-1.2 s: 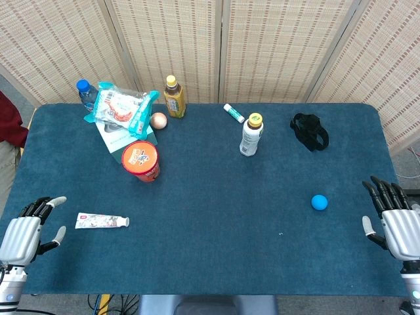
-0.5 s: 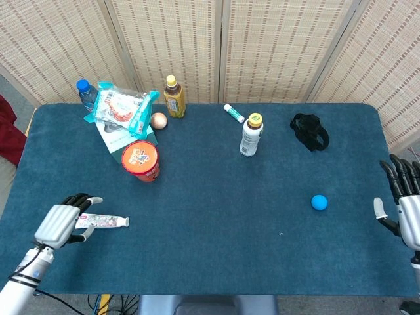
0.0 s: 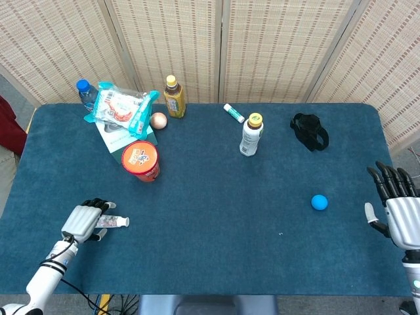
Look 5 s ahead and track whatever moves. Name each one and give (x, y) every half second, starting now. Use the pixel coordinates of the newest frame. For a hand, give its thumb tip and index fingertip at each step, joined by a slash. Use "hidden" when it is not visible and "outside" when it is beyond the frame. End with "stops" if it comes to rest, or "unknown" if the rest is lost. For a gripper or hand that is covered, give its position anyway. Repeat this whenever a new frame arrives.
white floral toothpaste tube: (101, 221) (101, 221) (101, 221) (101, 222) (102, 219) (113, 213) (127, 206) (144, 201) (151, 202) stops
left robot hand: (106, 230)/(115, 205) (100, 231)/(106, 211) (102, 231)/(106, 214) (104, 228)/(106, 216) (104, 224)/(104, 214) (114, 218)/(114, 208) (127, 211)/(128, 201) (144, 206)/(144, 196) (153, 206)/(154, 195) (157, 206)/(157, 196) (157, 207)/(157, 196)
right robot hand: (368, 204)/(367, 168) (368, 205)/(367, 169) (371, 209)/(371, 173) (373, 211)/(374, 174) (371, 210)/(370, 173) (328, 212)/(314, 181) (274, 216)/(245, 192) (228, 222)/(201, 206) (211, 218)/(186, 204) (204, 215)/(181, 201) (202, 213)/(180, 199)

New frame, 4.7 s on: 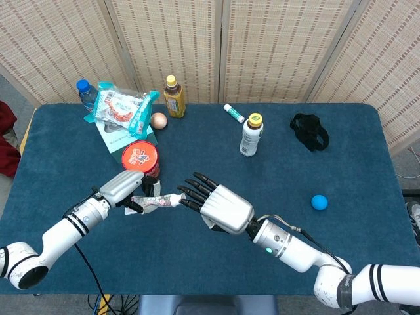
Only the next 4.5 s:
white floral toothpaste tube: (154, 202) (152, 202) (149, 202) (148, 201) (147, 201) (145, 204) (141, 205) (140, 212) stops
left robot hand: (157, 207)/(157, 196) (157, 207)/(157, 196) (156, 206)/(156, 196) (155, 205)/(154, 195) (154, 205)/(152, 195) (152, 207)/(151, 197) (147, 208)/(146, 198) (144, 214)/(143, 205) (140, 217)/(141, 208) (131, 212)/(140, 203)
right robot hand: (203, 215)/(180, 201) (202, 212)/(180, 198) (203, 209)/(182, 196) (205, 206)/(185, 192) (206, 204)/(187, 191) (207, 202)/(188, 189) (224, 196)/(203, 180) (261, 186)/(240, 167) (288, 182)/(268, 161) (301, 180)/(281, 158)

